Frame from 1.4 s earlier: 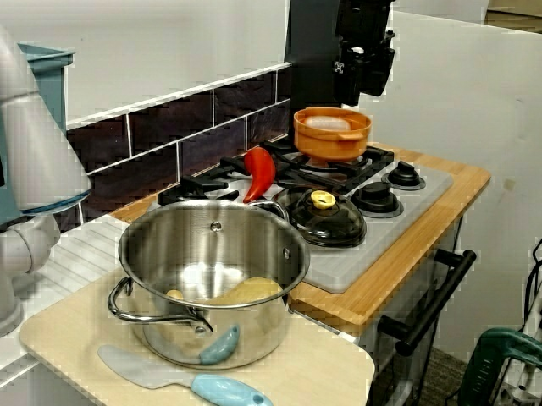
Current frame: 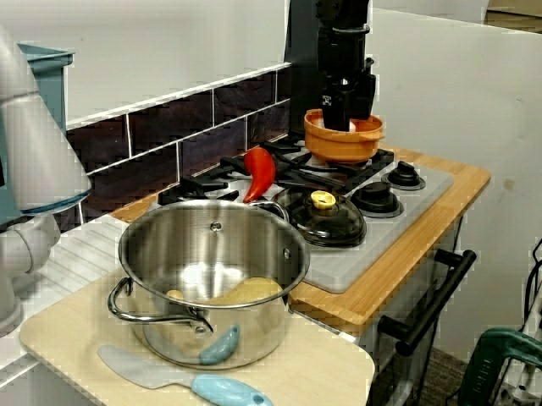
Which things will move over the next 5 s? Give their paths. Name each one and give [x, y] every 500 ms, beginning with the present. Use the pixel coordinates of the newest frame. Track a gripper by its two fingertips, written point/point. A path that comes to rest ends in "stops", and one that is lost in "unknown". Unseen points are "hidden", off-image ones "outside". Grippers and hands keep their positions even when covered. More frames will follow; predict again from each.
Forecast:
black robot gripper: [337, 130]/[359, 118] [336, 130]/[358, 119] [335, 130]/[356, 121] [333, 129]/[352, 123] [332, 133]/[347, 126] [331, 139]/[343, 130] [331, 144]/[340, 133] [333, 147]/[338, 137] [332, 149]/[336, 140] stops

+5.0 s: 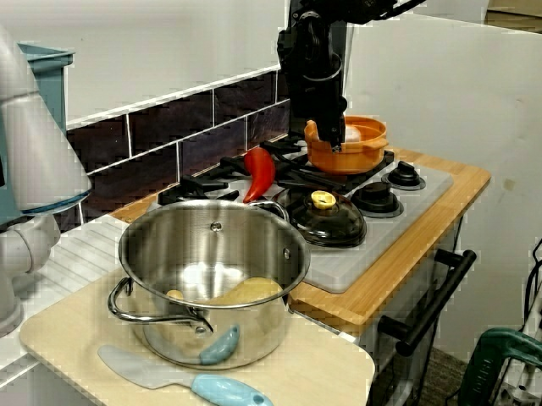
black robot gripper: [334, 152]/[335, 144] [336, 154]/[337, 145] [339, 155]/[340, 146] [342, 157]/[342, 147] [344, 155]/[345, 145] [347, 153]/[348, 143] [350, 150]/[351, 141] [350, 149]/[351, 140] [344, 148]/[347, 139] [338, 146]/[344, 135] [335, 144]/[345, 131]

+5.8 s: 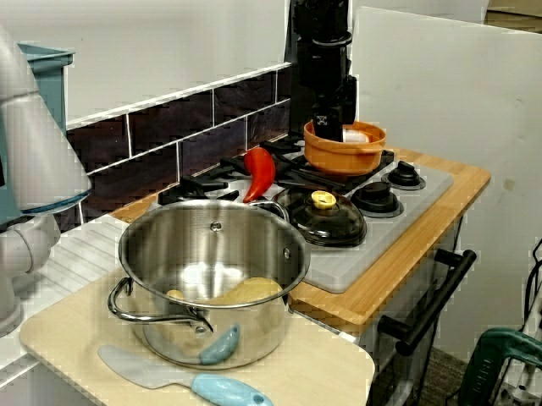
black robot gripper: [329, 141]/[346, 124] [329, 140]/[346, 119] [322, 140]/[338, 119] [313, 140]/[327, 120] [307, 141]/[321, 121] [305, 142]/[321, 122] [303, 144]/[321, 123] [315, 141]/[334, 121] [326, 137]/[347, 120] [327, 139]/[348, 123] [319, 144]/[340, 129]

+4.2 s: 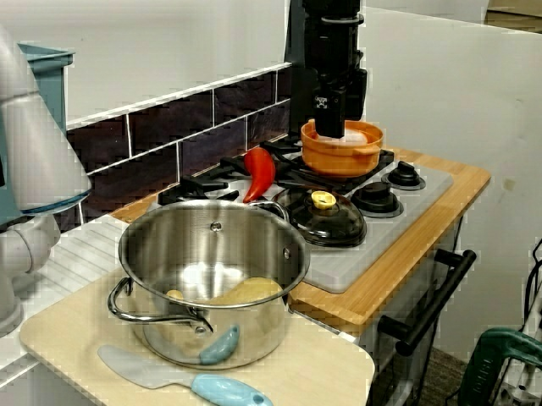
orange pot holding a white food item: [342, 148] [342, 148] [342, 148] [342, 148] [342, 148] [342, 148] [342, 148] [342, 148] [341, 143] [339, 136] [336, 131]
black robot gripper: [331, 136]/[352, 119] [323, 141]/[345, 125] [316, 146]/[337, 131] [308, 151]/[329, 137] [308, 154]/[329, 139] [308, 155]/[328, 140] [305, 154]/[324, 140] [308, 155]/[327, 141] [311, 153]/[326, 140] [313, 149]/[325, 139] [314, 147]/[322, 137]

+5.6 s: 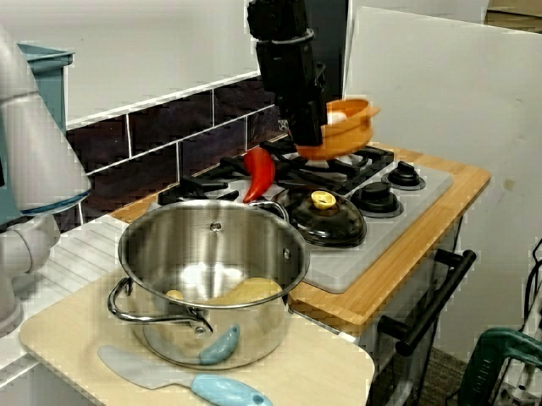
orange pot holding a white food item: [332, 129] [336, 100] [346, 78] [363, 67] [368, 60] [369, 53] [368, 53] [362, 64] [357, 74] [336, 91] [315, 103]
black robot gripper: [309, 145]/[318, 135] [311, 119]/[320, 110] [318, 98]/[328, 89] [333, 82]/[345, 73] [337, 67]/[350, 60] [337, 51]/[351, 47] [336, 45]/[351, 42] [332, 53]/[346, 50] [328, 61]/[342, 58] [311, 78]/[326, 74] [295, 91]/[309, 87]

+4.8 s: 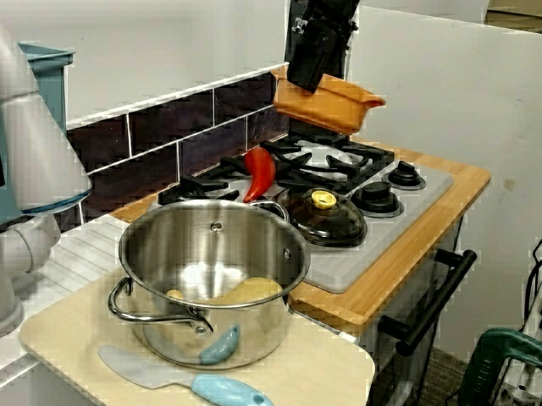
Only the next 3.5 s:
orange pot holding a white food item: [324, 101] [303, 108] [283, 115] [276, 114] [278, 107] [280, 101] [281, 92] [281, 78]
black robot gripper: [302, 88]/[316, 85] [284, 95]/[298, 92] [267, 101]/[280, 99] [261, 100]/[273, 97] [262, 93]/[275, 90] [263, 85]/[276, 84] [265, 75]/[278, 74] [267, 60]/[279, 60]

